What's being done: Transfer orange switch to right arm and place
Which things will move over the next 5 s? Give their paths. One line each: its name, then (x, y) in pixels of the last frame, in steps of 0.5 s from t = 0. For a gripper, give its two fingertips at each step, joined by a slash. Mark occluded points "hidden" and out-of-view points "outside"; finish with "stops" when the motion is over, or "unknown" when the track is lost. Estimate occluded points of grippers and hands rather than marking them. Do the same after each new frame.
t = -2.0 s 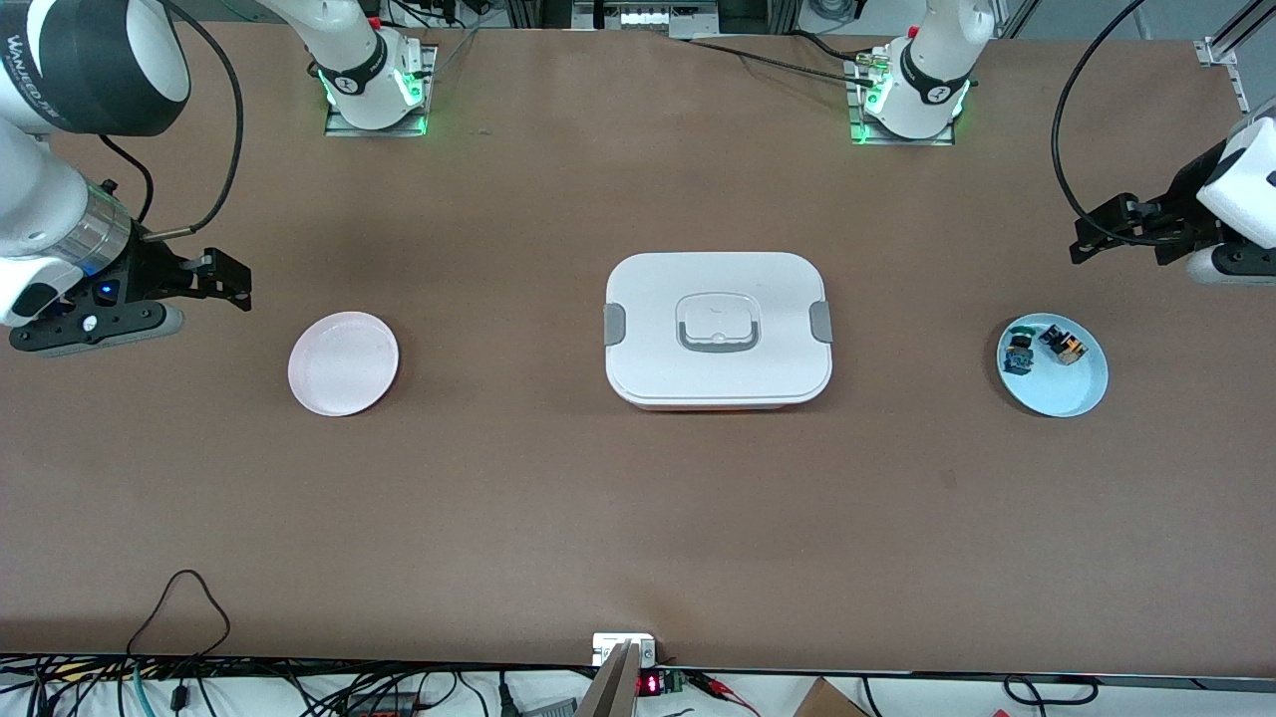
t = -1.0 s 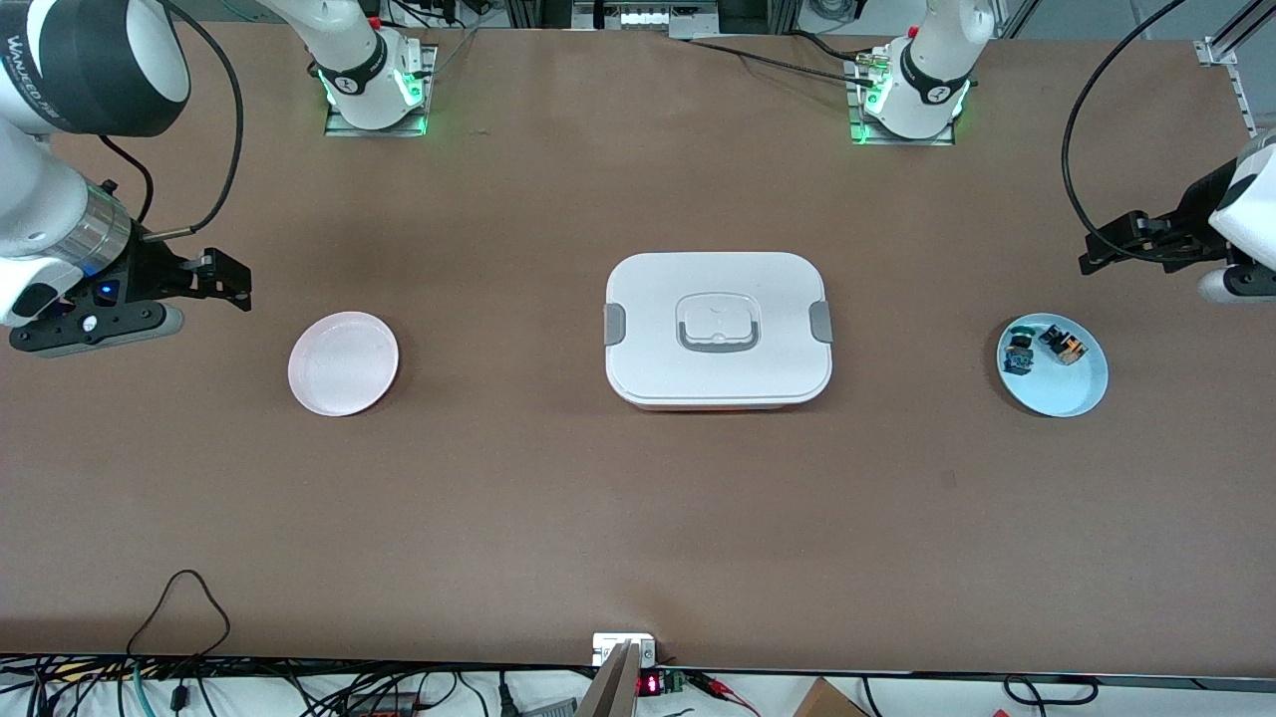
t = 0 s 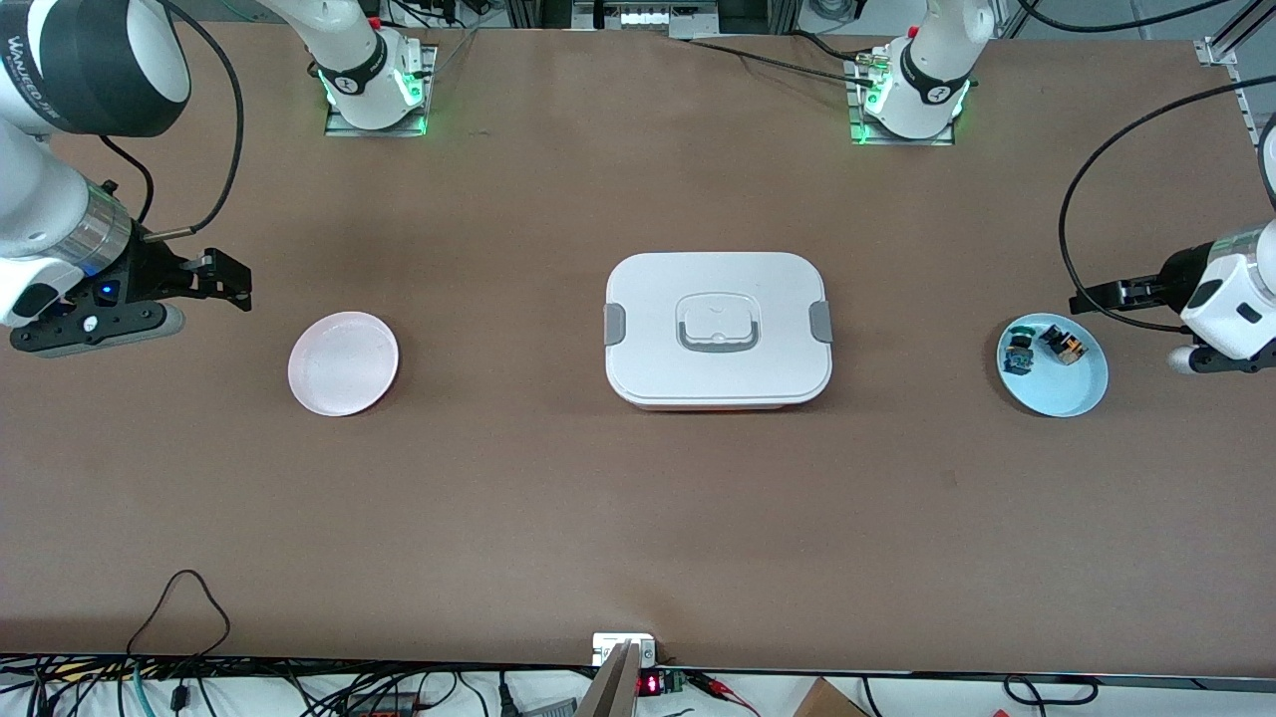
robot's left gripper: (1072, 305)/(1137, 300) (1084, 339)/(1145, 333) (1081, 350)/(1138, 351) (1070, 345)/(1125, 352) (1072, 343)/(1124, 360) (1073, 332)/(1116, 365) (1068, 322)/(1101, 364) (1058, 329)/(1091, 369) (1063, 327)/(1096, 366) (1054, 319)/(1084, 358) (1049, 315)/(1079, 354)

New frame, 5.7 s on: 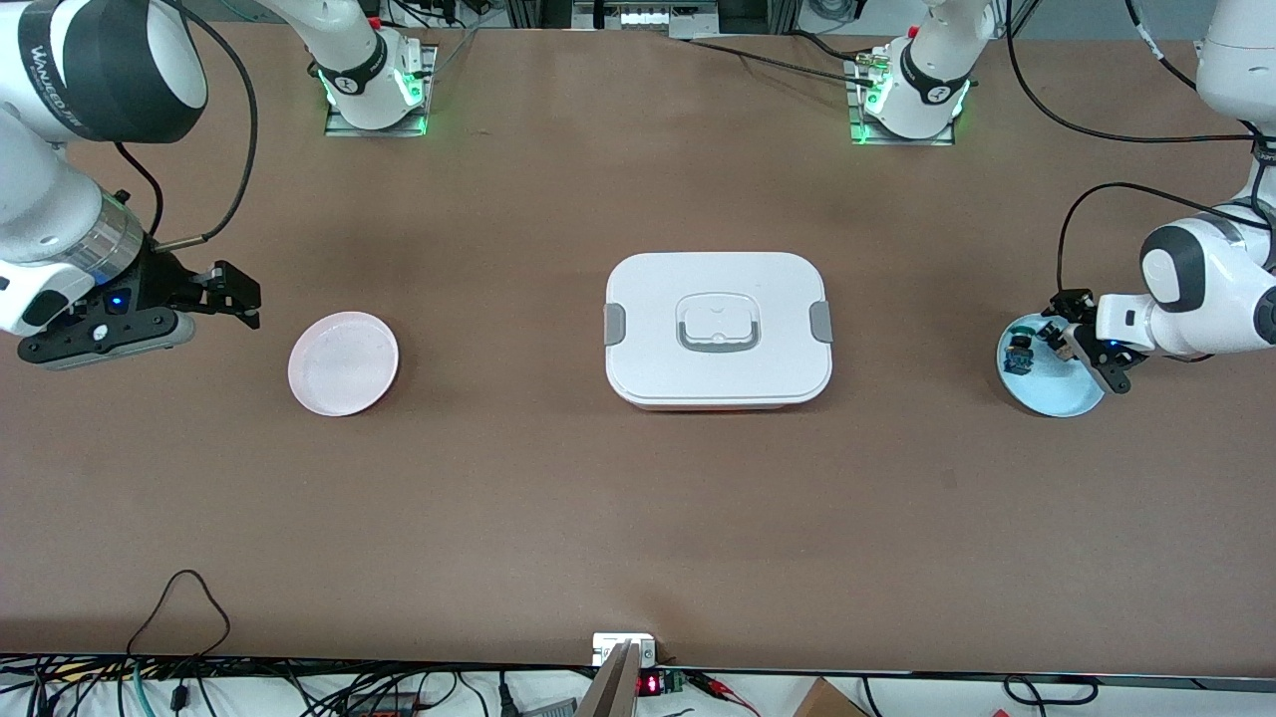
orange and black switch: (1059, 343) (1059, 343) (1059, 343) (1059, 343) (1059, 342) (1061, 341) (1073, 345) (1104, 347) (1133, 346) (1091, 345) (978, 339)
robot's left gripper: (1046, 314)/(1076, 353) (1046, 319)/(1077, 358) (1046, 319)/(1077, 358) (1044, 321)/(1076, 358) (1044, 323)/(1075, 358) (1047, 329)/(1073, 356) (1056, 333)/(1084, 360) (1102, 337)/(1138, 366) (1112, 333)/(1156, 363) (1062, 327)/(1100, 365) (959, 318)/(977, 370)

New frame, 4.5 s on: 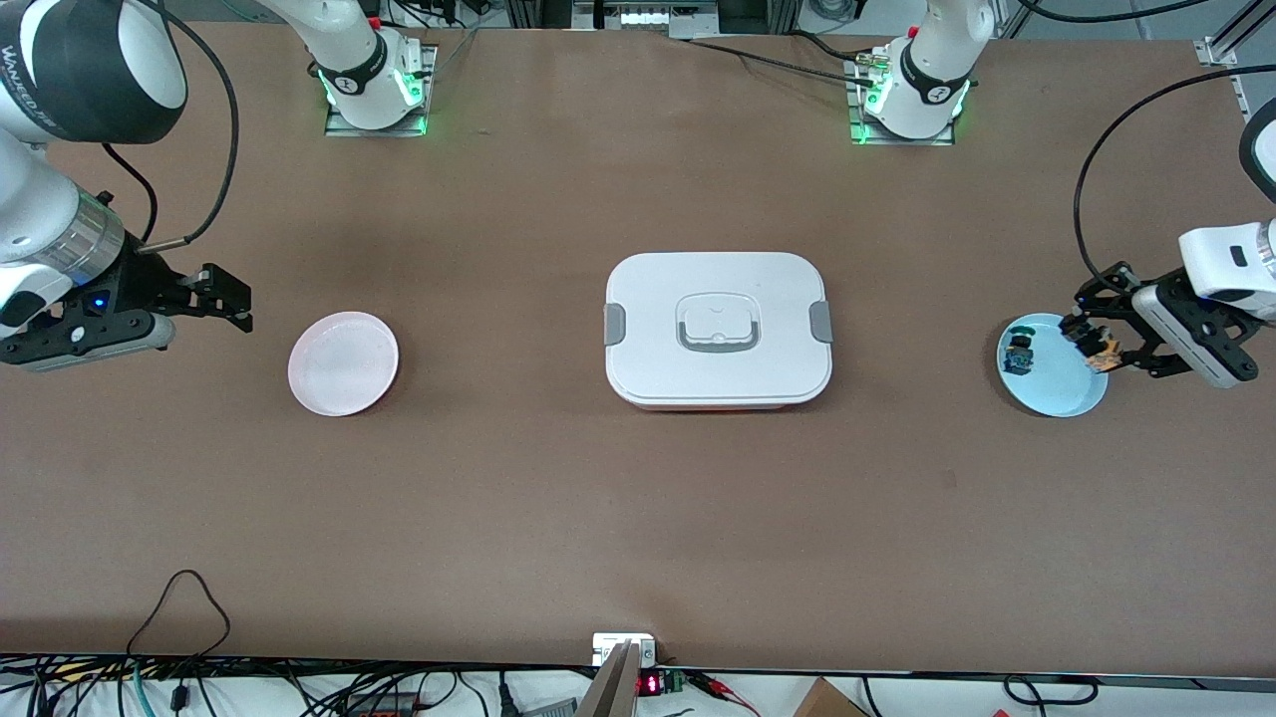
orange and black switch: (1091, 345) (976, 338) (840, 300) (765, 287) (745, 289) (740, 291) (727, 287) stops
robot's left gripper: (1061, 327)/(1098, 366) (956, 317)/(974, 369) (829, 266)/(824, 321) (752, 256)/(743, 310) (737, 257)/(728, 310) (730, 260)/(722, 313) (718, 252)/(708, 304) stops
robot's right gripper: (167, 342)/(243, 326) (185, 347)/(258, 331) (273, 332)/(326, 310) (427, 327)/(441, 313) (595, 313)/(607, 310) (681, 269)/(703, 261) (713, 275)/(741, 266) (716, 282)/(743, 272) (721, 292)/(738, 288) stops

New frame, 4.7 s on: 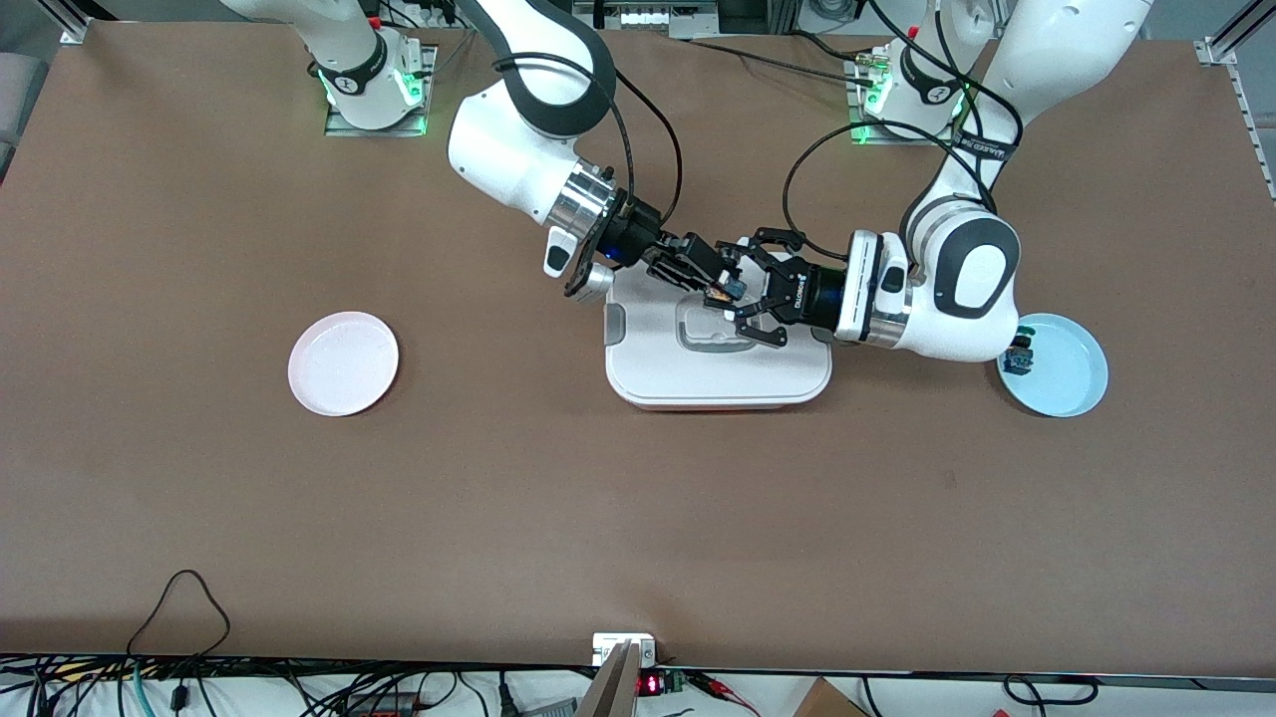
orange and black switch: (722, 289) (713, 290) (643, 311) (569, 331) (413, 338) (289, 346) (313, 355) (345, 363) stops
robot's left gripper: (714, 249)/(704, 301) (723, 244)/(711, 312) (737, 255)/(727, 324) (795, 278)/(792, 349) (897, 280)/(897, 349) (939, 262)/(933, 328) (985, 257)/(986, 322) (1034, 293)/(1072, 342) (1015, 313)/(1076, 331) (1018, 319)/(1083, 324) (1031, 308)/(1105, 309)
robot's right gripper: (728, 293)/(739, 290) (722, 302)/(732, 297) (705, 319)/(715, 314) (574, 343)/(586, 336) (373, 339)/(390, 333) (282, 362)/(303, 358) (302, 372)/(322, 369) (335, 377)/(353, 374) (341, 379)/(359, 376) (315, 384)/(364, 376) (227, 361)/(288, 349)

